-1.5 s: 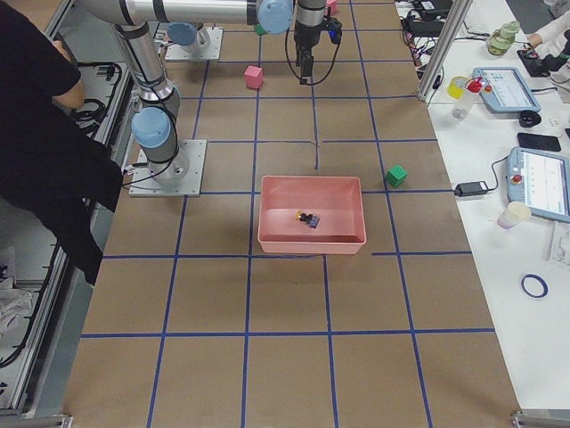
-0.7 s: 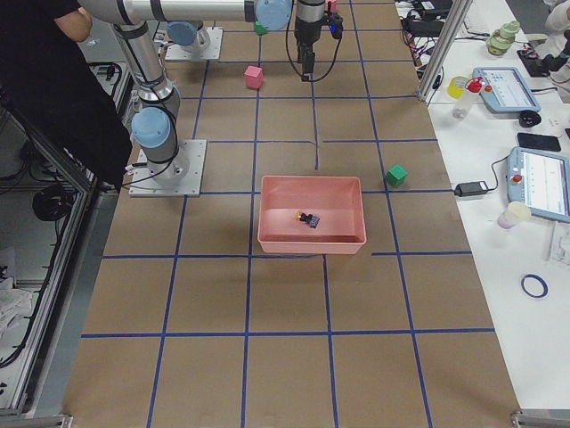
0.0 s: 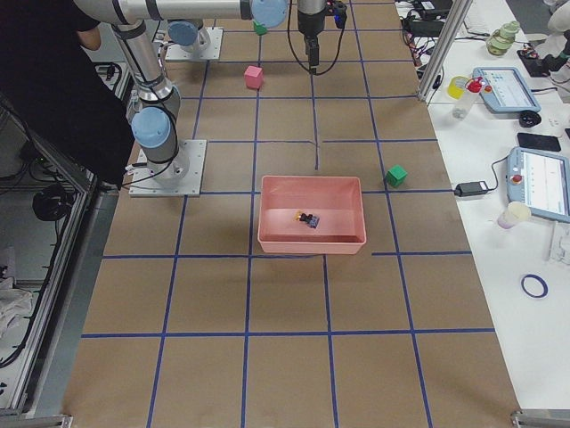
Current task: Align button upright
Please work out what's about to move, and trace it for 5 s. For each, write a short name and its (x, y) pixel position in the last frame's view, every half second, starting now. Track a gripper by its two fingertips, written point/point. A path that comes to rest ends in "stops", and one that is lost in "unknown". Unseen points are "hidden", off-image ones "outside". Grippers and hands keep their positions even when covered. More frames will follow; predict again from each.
yellow-capped black push button: (307, 218) (307, 218) (307, 218) (307, 218) (307, 218) (307, 218) (307, 218) (307, 218) (313, 201) (325, 167) (337, 133)
robot's right gripper: (310, 56)/(313, 73) (314, 72)/(316, 90) (323, 124)/(322, 145) (325, 174)/(323, 197) (317, 192)/(312, 214) (311, 201)/(307, 222) (309, 206)/(306, 227) (308, 212)/(305, 230) (309, 212)/(308, 222) (321, 184)/(321, 194) (336, 133)/(335, 142)

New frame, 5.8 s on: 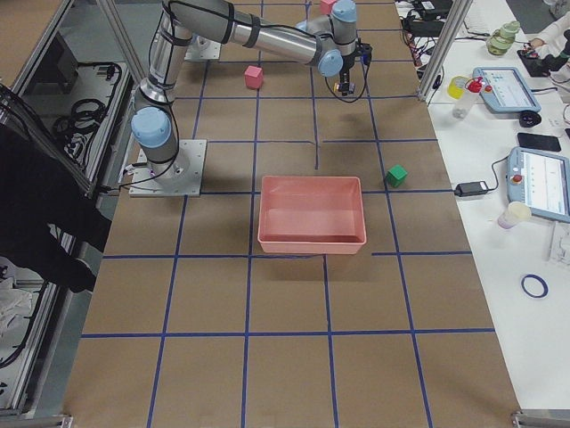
robot's left gripper: outside outside outside outside outside outside/(313, 3) (312, 16)/(313, 28) (312, 40)/(314, 53) (322, 60)/(324, 72) (328, 74)/(331, 86) (331, 81)/(333, 93)
robot's right gripper: (344, 88)/(344, 95) (338, 84)/(341, 90) (335, 86)/(339, 92) (333, 85)/(338, 91) (331, 83)/(340, 93) (339, 75)/(348, 88) (348, 72)/(354, 89) (349, 71)/(353, 89) (344, 73)/(346, 91) (340, 80)/(340, 99) (313, 70)/(310, 89)

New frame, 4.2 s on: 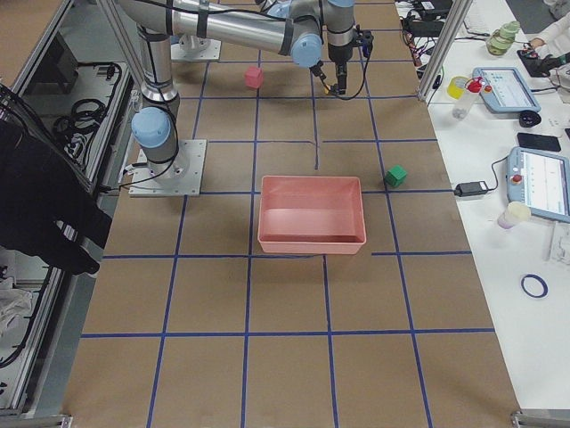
yellow-capped black push button: (335, 88) (335, 88) (335, 88) (335, 87) (334, 85) (328, 84) (322, 82) (318, 82) (317, 86) stops
robot's left gripper: (323, 65)/(326, 77) (330, 77)/(333, 89) (331, 82)/(333, 94) (331, 86)/(332, 93) (336, 81)/(337, 86) (336, 69)/(338, 75) (317, 74)/(321, 78) (315, 80)/(321, 83) (311, 86)/(318, 89) (311, 86)/(318, 89) (314, 74)/(329, 80)
robot's right gripper: (342, 75)/(343, 94) (332, 80)/(331, 98) (307, 65)/(305, 84) (294, 64)/(291, 81) (291, 64)/(289, 81) stops

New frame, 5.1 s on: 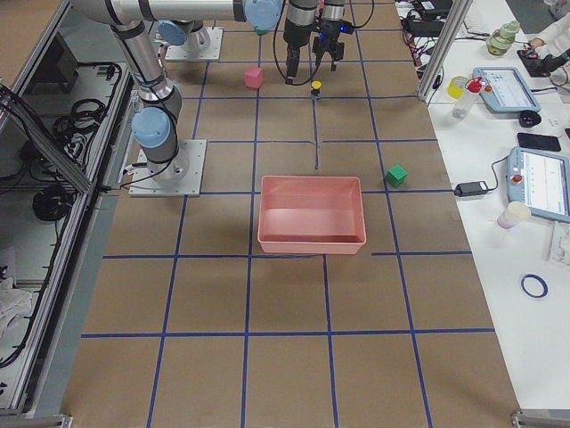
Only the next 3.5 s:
robot's left gripper: (318, 66)/(333, 71) (312, 27)/(327, 31) outside/(310, 8) outside outside outside outside outside

